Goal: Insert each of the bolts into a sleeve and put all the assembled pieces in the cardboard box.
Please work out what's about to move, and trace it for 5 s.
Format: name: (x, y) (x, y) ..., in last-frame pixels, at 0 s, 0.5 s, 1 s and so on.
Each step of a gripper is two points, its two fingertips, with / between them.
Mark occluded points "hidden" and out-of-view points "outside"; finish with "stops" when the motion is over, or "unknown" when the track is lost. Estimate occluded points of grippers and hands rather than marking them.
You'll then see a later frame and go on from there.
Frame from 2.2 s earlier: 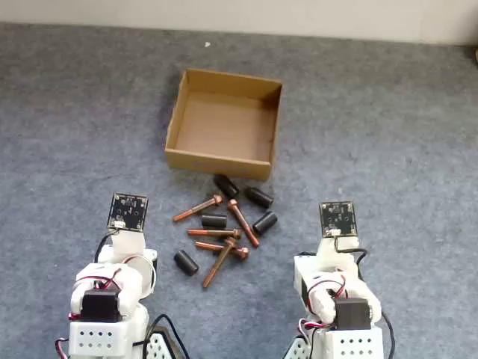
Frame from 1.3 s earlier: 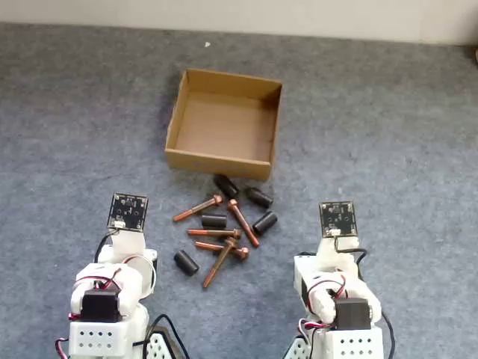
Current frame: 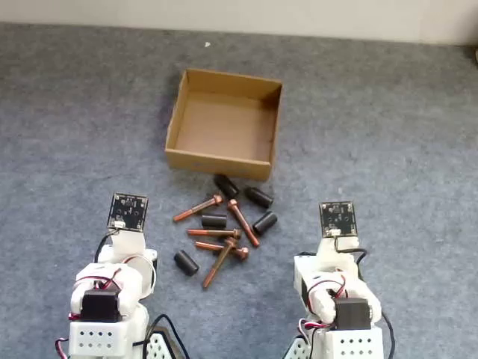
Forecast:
left gripper: (128, 256)/(136, 257) (129, 254)/(137, 255) (129, 252)/(137, 253) (129, 252)/(137, 253) (129, 252)/(137, 253) (129, 252)/(137, 253) (125, 244)/(136, 244) (116, 225)/(135, 221) (138, 208)/(160, 213) (177, 196)/(198, 213) (195, 195)/(209, 208)
right gripper: (306, 254)/(317, 253) (308, 248)/(320, 248) (296, 230)/(314, 227) (267, 219)/(291, 217) (260, 218)/(281, 223) (259, 218)/(275, 227) (269, 217)/(282, 226) (291, 212)/(305, 219) (302, 210)/(316, 216) (305, 209)/(318, 215) (304, 207)/(318, 214)

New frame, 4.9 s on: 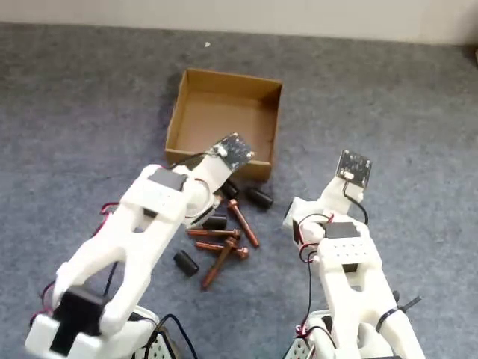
black sleeve: hidden hidden hidden (311, 186) (251, 193) (206, 214) (202, 222) (200, 223) (201, 223) (217, 211) (241, 192)
copper bolt: (198, 208) hidden hidden hidden (178, 150) (170, 172) (187, 193) (181, 195) (188, 198) (209, 194) (240, 186)
left gripper: (196, 198)/(211, 212) (188, 181)/(202, 191) (180, 164)/(192, 170) (172, 147)/(183, 150) (171, 136)/(190, 138) (152, 157)/(171, 153) (171, 178)/(190, 175) (164, 179)/(182, 177) (172, 183)/(190, 181) (160, 189)/(188, 187) (137, 196)/(181, 193)
right gripper: (305, 209)/(318, 215) (303, 200)/(319, 206) (302, 191)/(320, 196) (301, 182)/(320, 187) (239, 197)/(261, 188) (196, 218)/(213, 204) (190, 228)/(206, 210) (187, 227)/(204, 212) (190, 230)/(205, 211) (205, 215)/(222, 200) (230, 189)/(251, 181)

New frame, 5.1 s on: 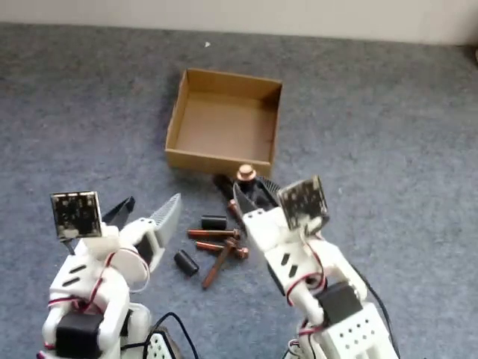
black sleeve: (246, 188) (236, 129) (235, 117) (238, 132) hidden hidden hidden hidden (246, 135) stops
copper bolt: (246, 185) (236, 126) (235, 113) (238, 127) hidden (246, 129) hidden hidden (246, 129) stops
left gripper: (132, 197)/(180, 194) (130, 214)/(174, 207) (128, 221)/(172, 212) (128, 221)/(172, 212) (128, 221)/(172, 212) (129, 222)/(172, 213) (130, 222)/(173, 215) (121, 212)/(159, 213) (116, 200)/(145, 212) (164, 216)/(190, 230) (208, 231)/(226, 247)
right gripper: (235, 184)/(257, 177) (226, 128)/(246, 122) (224, 115)/(246, 110) (232, 139)/(255, 134) (247, 190)/(270, 178) (252, 202)/(267, 189) (256, 201)/(267, 189) (271, 195)/(283, 186) (293, 185)/(307, 182) (324, 171)/(339, 173) (332, 170)/(347, 172)

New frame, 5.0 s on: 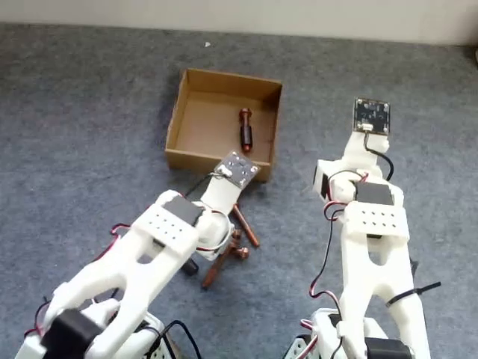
black sleeve: hidden hidden hidden hidden hidden hidden hidden (318, 170) (270, 188) (229, 201) (221, 196)
copper bolt: (220, 263) (220, 256) (220, 256) (220, 256) (220, 256) (218, 258) (216, 245) (210, 190) (195, 169) (185, 164) (202, 172)
left gripper: (208, 231)/(226, 247) (215, 234)/(229, 247) (218, 232)/(230, 243) (213, 229)/(228, 244) (216, 238)/(231, 254) (222, 240)/(234, 252) (224, 226)/(233, 235) (206, 178)/(220, 184) (188, 163)/(205, 166) (175, 158)/(195, 158) (193, 165)/(213, 167)
right gripper: (332, 170)/(347, 172) (332, 170)/(347, 172) (332, 170)/(347, 172) (332, 170)/(347, 172) (332, 170)/(347, 172) (332, 170)/(347, 172) (329, 169)/(344, 171) (308, 170)/(327, 168) (260, 190)/(281, 183) (218, 208)/(237, 193) (211, 204)/(229, 186)

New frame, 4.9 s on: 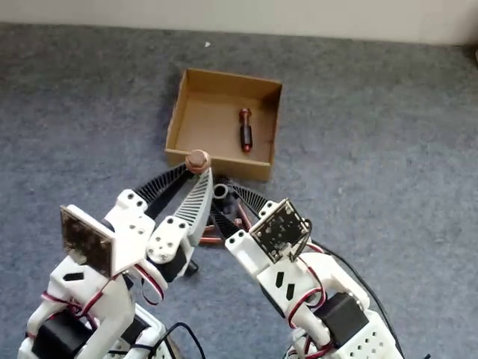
black sleeve: (221, 196) (221, 197) (220, 197) (219, 200) (220, 190) (217, 166) (213, 143) (213, 131) (216, 135) (219, 139) (219, 139)
copper bolt: (199, 172) (215, 174) (214, 178) (219, 196) (220, 188) (217, 164) (213, 140) (212, 127) (215, 131) (218, 135) (218, 135)
left gripper: (190, 165)/(210, 167) (206, 166)/(225, 168) (203, 171)/(223, 173) (191, 181)/(230, 192) (162, 173)/(202, 181) (151, 183)/(188, 187) (139, 192)/(175, 193) (123, 197)/(157, 194) (101, 194)/(134, 186) (79, 192)/(111, 178) (78, 194)/(110, 180)
right gripper: (211, 203)/(229, 186) (211, 205)/(229, 186) (211, 203)/(227, 185) (211, 203)/(229, 184) (211, 192)/(229, 175) (208, 168)/(227, 155) (204, 144)/(224, 134) (198, 150)/(217, 140) (185, 200)/(204, 185) (173, 251)/(191, 230) (177, 262)/(193, 245)

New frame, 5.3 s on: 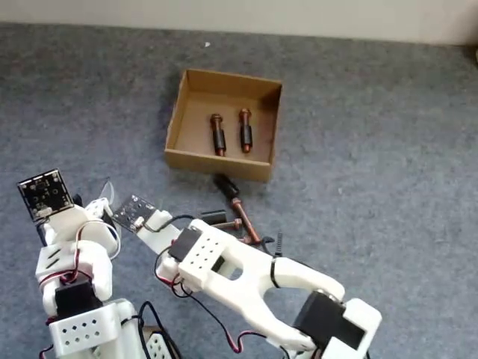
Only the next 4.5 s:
black sleeve: hidden hidden hidden hidden hidden (321, 169) (328, 167) stops
left gripper: (78, 194)/(110, 181) (73, 194)/(106, 181) (79, 175)/(113, 162) (91, 163)/(126, 154) (120, 176)/(154, 177) (174, 202)/(198, 218) (211, 208)/(222, 229) (234, 207)/(238, 228) (236, 209)/(242, 218) (239, 204)/(245, 213)
right gripper: (179, 269)/(193, 254) (179, 267)/(192, 254) (182, 256)/(194, 244) (208, 219)/(222, 210) (258, 188)/(274, 182) (312, 172)/(330, 169) (318, 171)/(337, 172) stops

